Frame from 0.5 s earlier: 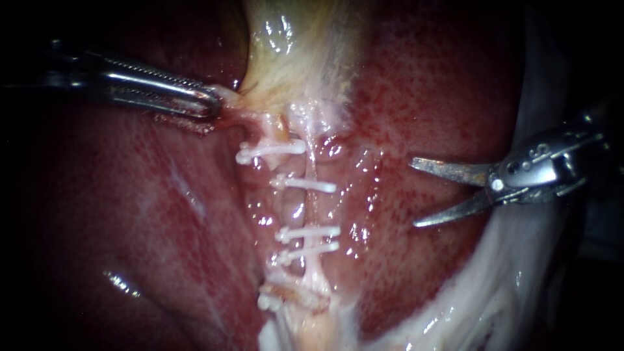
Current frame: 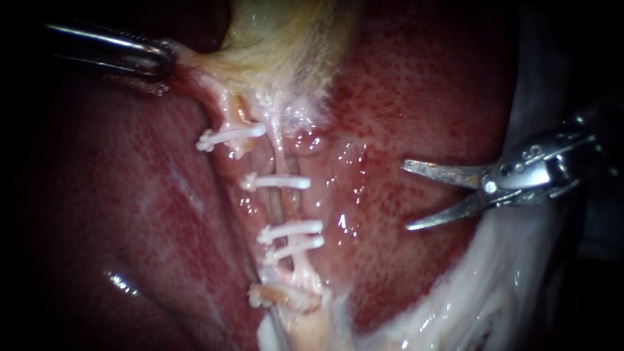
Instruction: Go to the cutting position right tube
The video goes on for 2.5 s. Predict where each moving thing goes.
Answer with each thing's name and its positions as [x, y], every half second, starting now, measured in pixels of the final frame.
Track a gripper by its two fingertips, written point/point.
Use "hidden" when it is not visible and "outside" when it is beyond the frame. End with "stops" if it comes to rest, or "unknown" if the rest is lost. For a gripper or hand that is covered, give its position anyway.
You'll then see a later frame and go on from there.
right gripper: [403, 165]/[406, 227] [341, 185]/[341, 238] [307, 194]/[308, 239] [293, 194]/[298, 232] [270, 197]/[268, 230] [229, 212]/[251, 246]

